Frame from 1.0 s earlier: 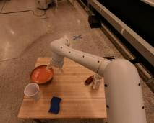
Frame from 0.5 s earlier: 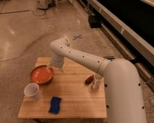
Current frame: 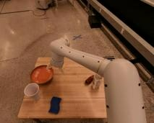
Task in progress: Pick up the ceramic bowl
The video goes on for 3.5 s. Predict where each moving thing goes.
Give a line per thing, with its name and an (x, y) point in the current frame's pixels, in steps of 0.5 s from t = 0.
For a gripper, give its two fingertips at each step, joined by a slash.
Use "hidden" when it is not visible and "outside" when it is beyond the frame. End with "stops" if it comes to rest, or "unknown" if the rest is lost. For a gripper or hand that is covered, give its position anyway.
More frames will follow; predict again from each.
robot's right gripper: (61, 74)/(45, 70) (61, 74)/(45, 70) (61, 74)/(45, 70) (61, 74)/(45, 69) (59, 74)/(44, 71) (58, 76)/(43, 74) (55, 78)/(46, 77) (51, 77)/(49, 76)

